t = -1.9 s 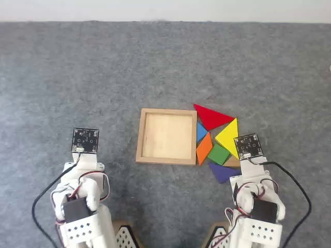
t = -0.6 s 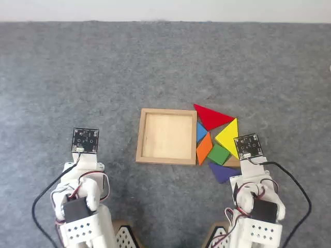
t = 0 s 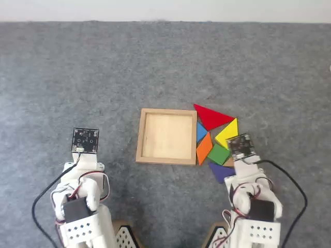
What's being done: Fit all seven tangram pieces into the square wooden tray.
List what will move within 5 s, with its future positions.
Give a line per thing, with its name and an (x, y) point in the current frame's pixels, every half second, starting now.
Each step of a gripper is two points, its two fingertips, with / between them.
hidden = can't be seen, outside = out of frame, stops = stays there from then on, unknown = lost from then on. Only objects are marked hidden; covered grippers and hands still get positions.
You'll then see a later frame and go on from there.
left gripper: (88, 163)/(92, 163) (88, 164)/(92, 164) (88, 161)/(92, 161) (88, 157)/(92, 157) (89, 153)/(93, 153) (90, 153)/(95, 154) stops
right gripper: (238, 174)/(242, 173) (233, 170)/(236, 168) (225, 159)/(229, 156) (215, 140)/(219, 136) (208, 126)/(213, 119) (209, 126)/(218, 111) (214, 128)/(220, 109) (216, 129)/(219, 109) (217, 128)/(218, 109) stops

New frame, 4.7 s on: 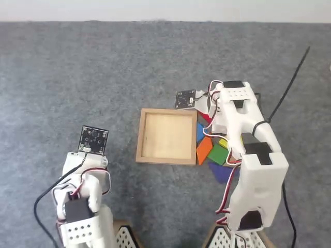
red large triangle: (215, 116) (216, 117) (217, 118) (171, 132) (160, 136) (159, 136) (155, 134) stops
left gripper: (93, 153)/(97, 154) (93, 153)/(97, 154) (93, 153)/(97, 154) (93, 153)/(97, 154) (77, 155)/(81, 155) (69, 156)/(73, 156) stops
right gripper: (218, 126)/(218, 111) (219, 126)/(219, 111) (219, 126)/(219, 111) (176, 137)/(170, 124) (166, 141)/(159, 128) (165, 141)/(158, 128) (157, 142)/(164, 130) (157, 142)/(163, 130) (157, 143)/(162, 130) (154, 140)/(158, 129) (150, 136)/(155, 127)

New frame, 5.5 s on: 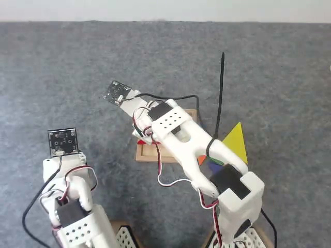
red large triangle: (157, 136) (158, 138) (159, 140) (161, 142) (166, 145) (168, 146) (159, 143) (152, 137) (151, 135) stops
right gripper: (146, 132)/(151, 126) (147, 133)/(151, 128) (147, 135)/(150, 130) (147, 136)/(150, 133) (164, 132)/(167, 129) (174, 142)/(176, 138) (173, 145)/(174, 140) (166, 138)/(167, 134) (178, 135)/(180, 132) (202, 133)/(206, 131) (226, 131)/(232, 130)

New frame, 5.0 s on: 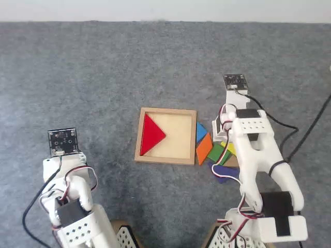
yellow large triangle: (235, 143) (236, 143) (237, 144) (237, 144) (238, 144) (239, 144) (240, 144) (242, 145) (243, 145) (243, 143) (243, 141)
right gripper: (226, 131)/(232, 130) (223, 132)/(243, 131) (223, 136)/(245, 133) (221, 139)/(243, 135) (226, 140)/(248, 134) (226, 142)/(249, 136) (229, 141)/(250, 135) (232, 145)/(251, 140) (230, 149)/(250, 143) (229, 148)/(249, 141) (230, 144)/(248, 138)

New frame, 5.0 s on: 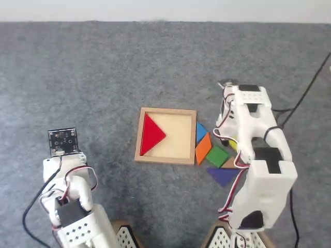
red large triangle: (151, 135) (151, 135) (151, 135) (151, 135) (151, 135) (151, 135) (150, 135) (145, 138) stops
yellow large triangle: (243, 141) (227, 122) (216, 113) (210, 112) (205, 112) (204, 112) (200, 114) (195, 121) stops
square wooden tray: (167, 136) (167, 136) (167, 136) (167, 136) (167, 136) (167, 136) (166, 137) (161, 140) stops
right gripper: (230, 144)/(248, 138) (214, 126)/(231, 119) (210, 115)/(225, 109) (217, 111)/(229, 106) (220, 107)/(229, 104) (212, 106)/(218, 104) (203, 108)/(208, 106) (196, 115)/(201, 112) (180, 125)/(185, 122) (194, 116)/(199, 114) (206, 111)/(211, 108)

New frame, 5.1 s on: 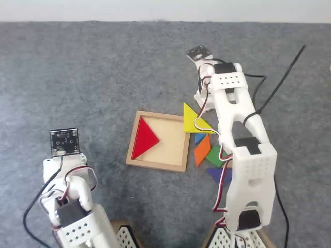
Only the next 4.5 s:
yellow large triangle: (194, 122) (190, 128) (191, 130) (190, 131) (182, 138) (178, 142) (179, 141) (182, 133) stops
right gripper: (208, 110)/(213, 107) (191, 118)/(196, 115) (192, 110)/(197, 107) (206, 121)/(211, 118) (195, 128)/(199, 125) (180, 141)/(184, 137) (164, 159)/(169, 154) (168, 146)/(172, 142) (170, 135)/(174, 132) (191, 131)/(192, 126)

